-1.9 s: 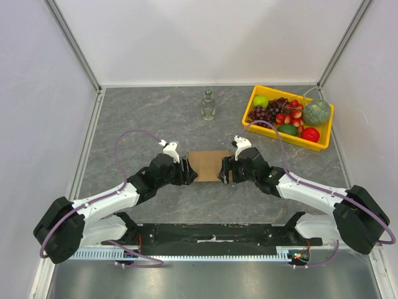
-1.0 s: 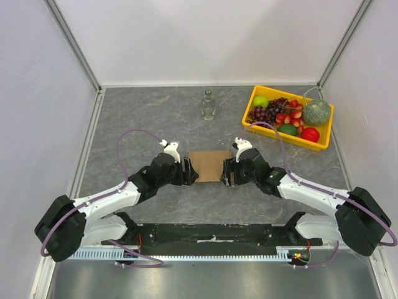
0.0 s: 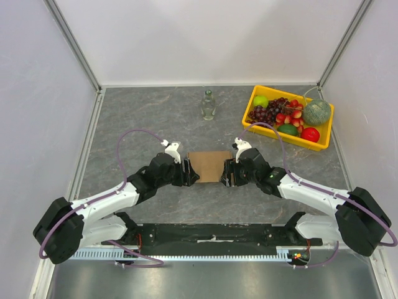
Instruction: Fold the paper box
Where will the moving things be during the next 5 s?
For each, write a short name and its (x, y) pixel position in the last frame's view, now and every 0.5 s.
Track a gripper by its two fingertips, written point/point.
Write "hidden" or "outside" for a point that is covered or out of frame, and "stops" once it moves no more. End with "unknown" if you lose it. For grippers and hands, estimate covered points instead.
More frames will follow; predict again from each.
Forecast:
robot's right gripper: (220, 180)/(233, 177) (220, 180)/(232, 177) (221, 181)/(232, 178) (221, 181)/(232, 178) (221, 180)/(231, 177) (220, 179)/(234, 175) (224, 173)/(237, 168) (221, 176)/(233, 172) stops

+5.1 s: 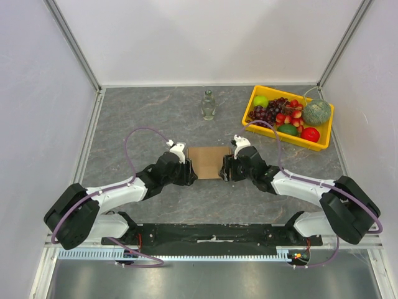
robot's left gripper: (189, 175)/(197, 177) (189, 174)/(197, 176) (189, 174)/(197, 176) (190, 174)/(197, 176) (190, 175)/(197, 176) (189, 175)/(197, 176) (186, 170)/(195, 172) (178, 165)/(189, 167) (190, 138)/(195, 139) (207, 135)/(210, 136) (209, 142)/(211, 143)
robot's right gripper: (220, 174)/(232, 171) (224, 168)/(238, 164) (224, 171)/(236, 168) (223, 171)/(232, 169) stops

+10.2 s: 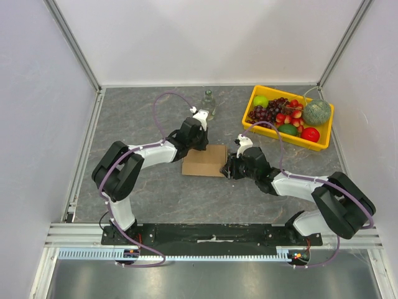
brown paper box: (205, 161) (204, 163) (204, 165) (203, 167) stops
robot's left gripper: (205, 142)/(207, 142) (199, 145)/(202, 146) (192, 140)/(202, 142) (191, 151)/(200, 154) stops

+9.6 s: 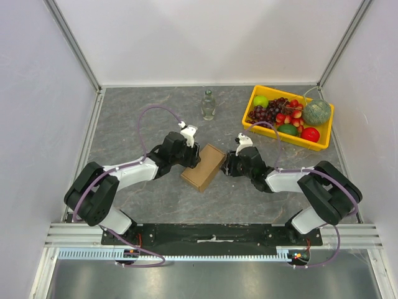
brown paper box: (204, 168) (203, 168) (201, 168) (201, 168) (206, 172) (210, 174) (210, 175) (210, 175) (208, 176) (215, 178) (215, 178)
robot's left gripper: (192, 156)/(200, 160) (186, 157)/(195, 160) (182, 144)/(191, 146) (189, 153)/(192, 154) (198, 153)/(200, 154) (189, 159)/(192, 159) (180, 178)/(183, 178) (189, 190)/(192, 190) (193, 192)/(196, 192) (178, 197)/(195, 196) (171, 200)/(190, 198)
robot's right gripper: (221, 167)/(228, 166) (229, 165)/(239, 164) (234, 166)/(236, 166) (229, 161)/(229, 161) (223, 158)/(223, 158) (226, 158)/(226, 158) (239, 181)/(239, 181) (227, 192)/(227, 192) (220, 192)/(220, 192) (242, 189)/(248, 189) (244, 180)/(260, 180)

